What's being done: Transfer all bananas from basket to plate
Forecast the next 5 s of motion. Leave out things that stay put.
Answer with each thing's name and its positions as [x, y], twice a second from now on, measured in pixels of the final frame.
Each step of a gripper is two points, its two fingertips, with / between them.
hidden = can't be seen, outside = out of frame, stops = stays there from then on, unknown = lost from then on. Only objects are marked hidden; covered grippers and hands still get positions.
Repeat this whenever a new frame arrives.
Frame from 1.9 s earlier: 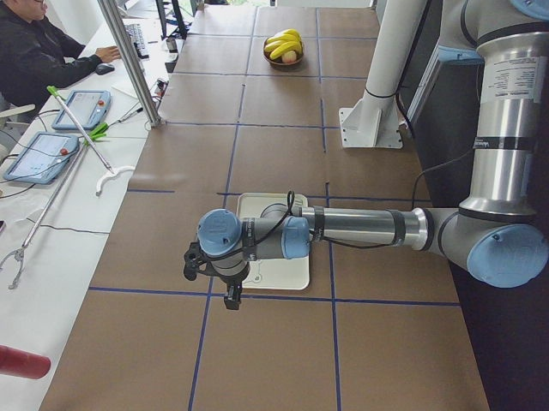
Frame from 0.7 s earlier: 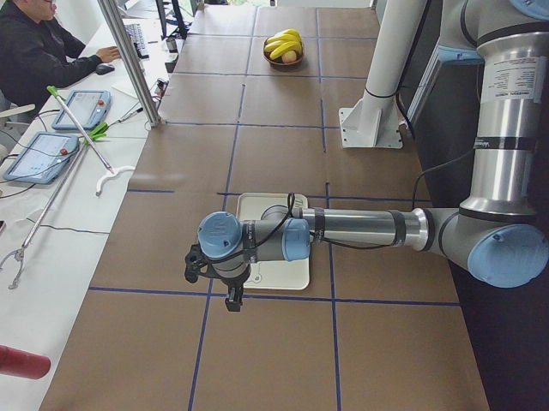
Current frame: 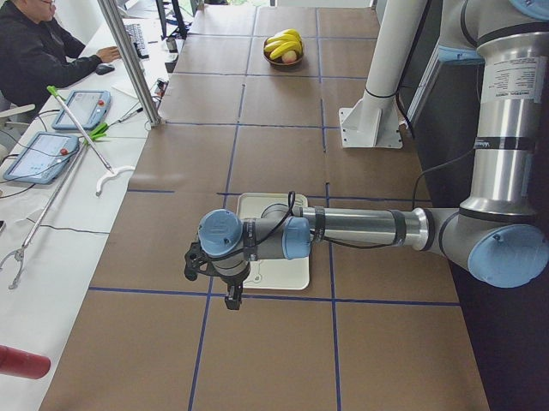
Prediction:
yellow banana: [285, 49] [285, 49] [285, 49] [285, 49] [285, 49] [284, 49] [281, 48] [278, 48] [278, 50] [289, 65] [299, 79]
robot's left gripper: [239, 301]/[244, 269] [240, 302]/[245, 270] [243, 303]/[248, 271] [243, 303]/[248, 271] [243, 303]/[248, 271] [243, 303]/[247, 271] [242, 303]/[247, 270] [241, 300]/[245, 268] [224, 257]/[227, 227] [222, 178]/[220, 152] [246, 117]/[243, 94]
robot's right gripper: outside [270, 11]/[270, 6] [285, 29]/[282, 23] [294, 44]/[289, 37] [297, 48]/[291, 41] [297, 49]/[292, 42] [295, 48]/[293, 45] [293, 41]/[291, 38] [283, 48]/[283, 47] [287, 61]/[288, 61] [308, 79]/[307, 80]

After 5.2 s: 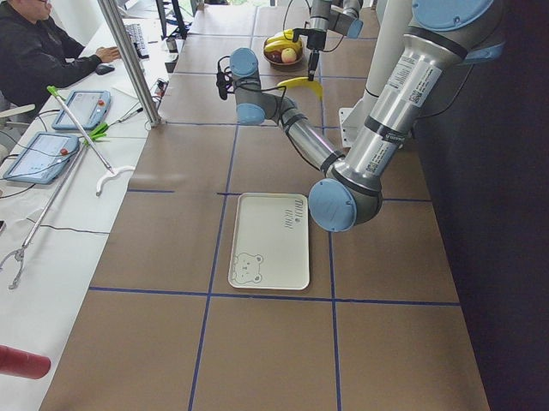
yellow banana: [302, 84] [302, 83] [302, 83] [302, 83] [296, 90] [280, 107] [267, 132] [266, 199] [265, 242] [266, 260] [266, 264]
robot's left gripper: [254, 108]/[250, 85] [274, 92]/[269, 71] [289, 93]/[284, 72] [294, 90]/[290, 71] [295, 86]/[293, 78] [291, 92]/[289, 85] [258, 135]/[257, 128] [251, 212]/[250, 204] [261, 252]/[259, 244] [262, 263]/[260, 248] [257, 239]/[255, 217]
robot's right gripper: [311, 81]/[310, 82] [311, 81]/[311, 83] [311, 81]/[310, 83] [310, 81]/[309, 82] [308, 79]/[307, 81] [307, 73]/[305, 77] [289, 62]/[290, 63] [280, 55]/[282, 52] [280, 54]/[281, 49] [279, 50]/[280, 45] [284, 38]/[282, 30]

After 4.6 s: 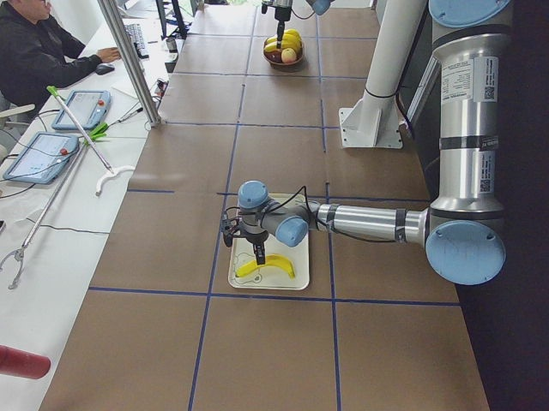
yellow banana: [282, 39] [282, 39] [282, 39] [282, 39] [282, 39] [282, 39] [282, 39] [280, 32] [276, 20] [270, 29] [264, 39]
robot's left gripper: [261, 262]/[259, 244] [256, 232]/[254, 209] [251, 202]/[247, 180] [252, 198]/[248, 176] [252, 196]/[248, 174] [252, 195]/[248, 173] [252, 193]/[248, 171] [253, 192]/[248, 169] [253, 190]/[248, 168] [254, 177]/[249, 155] [261, 142]/[255, 122]
robot's right gripper: [279, 49]/[280, 43] [285, 33]/[283, 25] [291, 24]/[288, 18] [294, 30]/[291, 24] [296, 33]/[292, 27] [295, 35]/[293, 31] [294, 36]/[292, 32] [293, 32]/[292, 30] [289, 20]/[288, 17] [280, 17]/[279, 15] [272, 25]/[273, 25]

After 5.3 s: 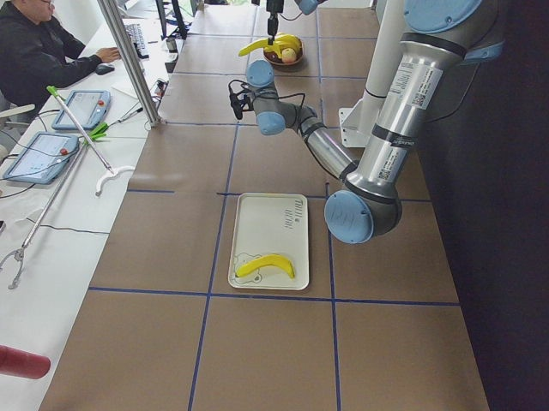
yellow banana: [260, 45] [273, 62] [283, 74] [286, 78] [289, 82] [289, 82] [282, 106] [273, 141] [265, 174] [265, 198] [265, 222]
robot's left gripper: [265, 127]/[258, 107] [266, 107]/[257, 87] [270, 93]/[261, 74] [279, 92]/[270, 73] [285, 89]/[278, 74] [281, 85]/[277, 78] [274, 89]/[270, 82] [259, 130]/[256, 123] [263, 185]/[261, 178] [266, 221]/[264, 215] [261, 239]/[258, 233]
robot's right gripper: [272, 46]/[273, 46] [287, 67]/[288, 68] [298, 76]/[298, 78] [301, 79]/[301, 81] [302, 79]/[301, 81] [302, 79]/[302, 81] [303, 71]/[302, 76] [292, 63]/[294, 65] [289, 56]/[291, 52] stops

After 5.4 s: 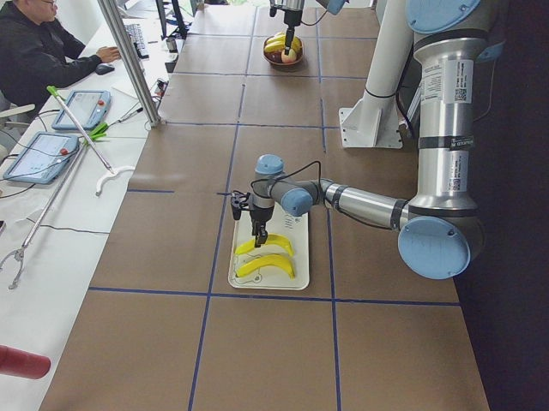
yellow banana: [286, 39] [286, 39] [286, 39] [286, 39] [286, 39] [286, 39] [286, 39] [285, 36] [282, 37] [277, 41] [272, 45]
robot's left gripper: [258, 245]/[256, 237] [255, 234]/[252, 216] [257, 189]/[252, 170] [261, 170]/[255, 152] [261, 163]/[255, 143] [261, 162]/[255, 142] [261, 162]/[255, 142] [261, 162]/[255, 142] [261, 161]/[255, 141] [261, 157]/[256, 137] [266, 137]/[260, 116]
robot's right gripper: [287, 55]/[289, 50] [290, 48]/[290, 42] [294, 39]/[291, 32] [292, 34]/[292, 28] [288, 38]/[289, 31] [288, 40]/[289, 35] [290, 42]/[290, 36] [291, 41]/[291, 38] [290, 29]/[290, 28] [286, 24]/[286, 24] [276, 36]/[277, 37]

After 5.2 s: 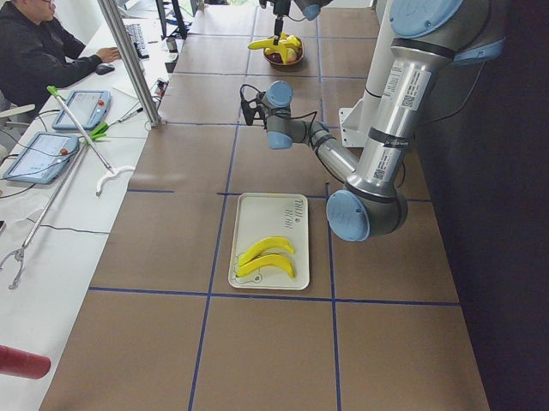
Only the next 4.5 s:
yellow banana: [270, 46] [284, 64] [293, 77] [293, 80] [293, 80] [293, 80] [286, 110] [277, 153] [270, 191] [268, 214]
robot's left gripper: [266, 128]/[260, 107] [270, 101]/[265, 80] [280, 88]/[275, 67] [283, 87]/[278, 66] [288, 85]/[285, 70] [287, 82]/[285, 75] [272, 88]/[270, 80] [256, 136]/[253, 128] [265, 199]/[261, 192] [262, 224]/[259, 217]
robot's right gripper: [276, 45]/[277, 46] [292, 67]/[292, 69] [300, 76]/[299, 78] [300, 77]/[299, 79] [300, 77]/[299, 79] [300, 74]/[299, 78] [299, 68]/[297, 73] [291, 60]/[290, 65] [284, 59]/[283, 60] [280, 56]/[279, 56]

